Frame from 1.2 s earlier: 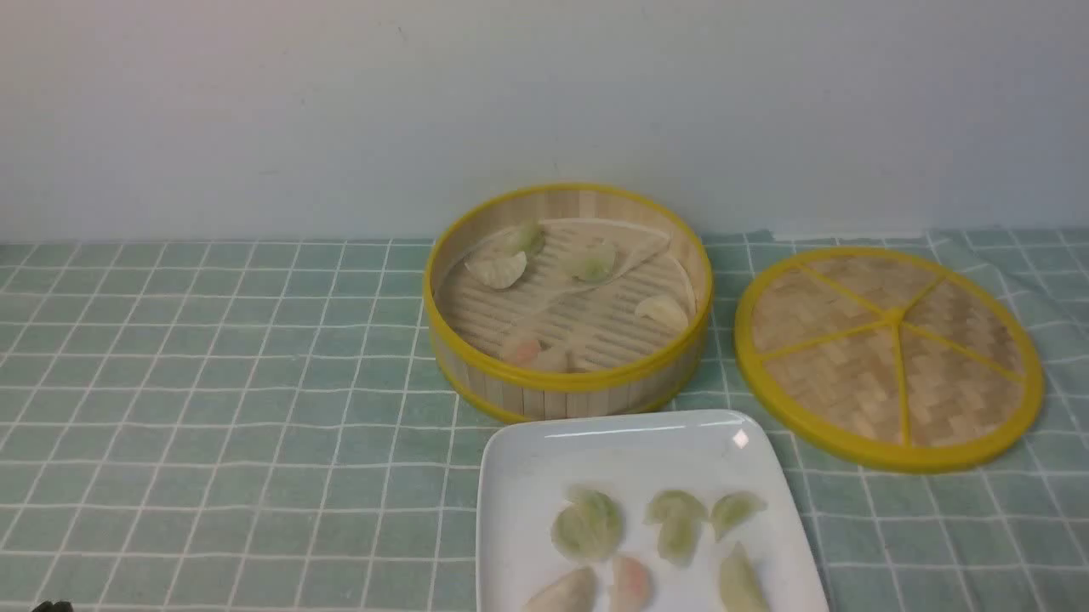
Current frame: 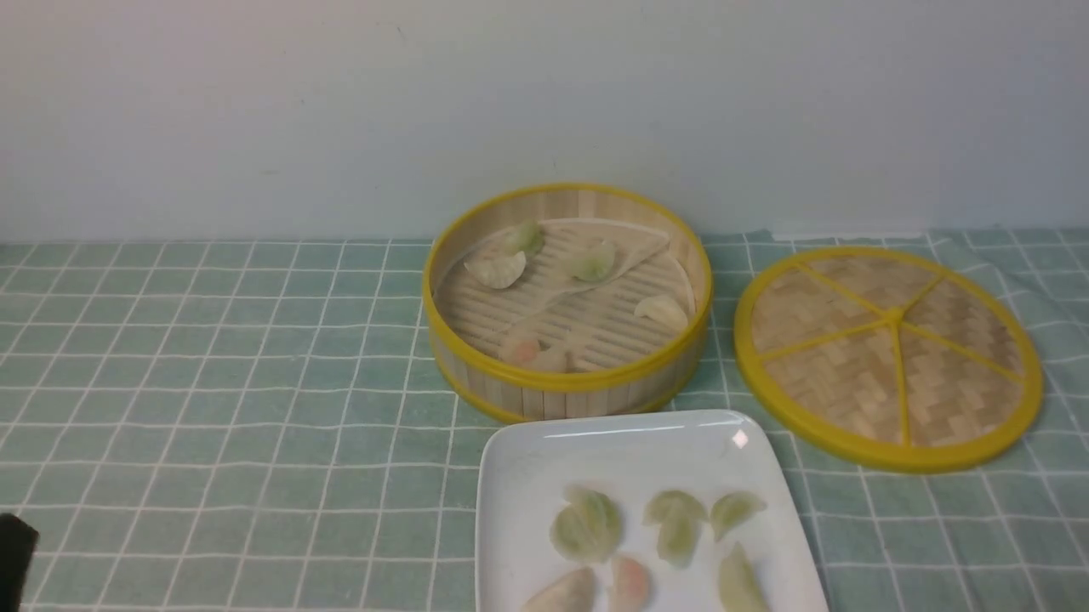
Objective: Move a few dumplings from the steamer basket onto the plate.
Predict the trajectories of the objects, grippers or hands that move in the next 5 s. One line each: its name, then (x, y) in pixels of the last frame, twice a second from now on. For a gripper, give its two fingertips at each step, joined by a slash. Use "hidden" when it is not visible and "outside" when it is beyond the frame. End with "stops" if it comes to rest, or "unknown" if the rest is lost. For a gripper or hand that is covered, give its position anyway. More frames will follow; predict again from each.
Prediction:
pale white dumpling: (497, 269) (497, 269) (497, 269) (497, 269) hidden hidden (475, 223) hidden hidden hidden (624, 476)
robot's left gripper: (24, 542)/(24, 542) outside (257, 276)/(257, 276) (458, 197)/(458, 197) (492, 244)/(523, 269) (497, 264)/(523, 286) (472, 184)/(498, 200) (534, 421)/(561, 444) (630, 440)/(656, 466) (613, 410)/(658, 445) (518, 257)/(518, 257)

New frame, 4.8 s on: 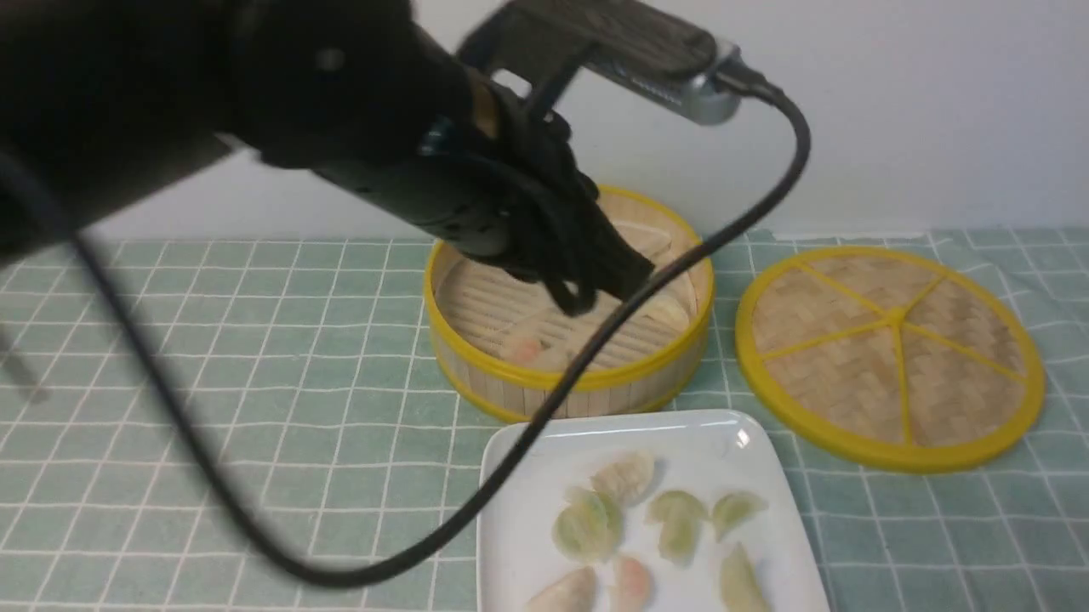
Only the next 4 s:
robot's left gripper: (580, 244)/(581, 244) (429, 367)/(429, 367) (352, 373)/(352, 373) (97, 438)/(97, 438) outside stops

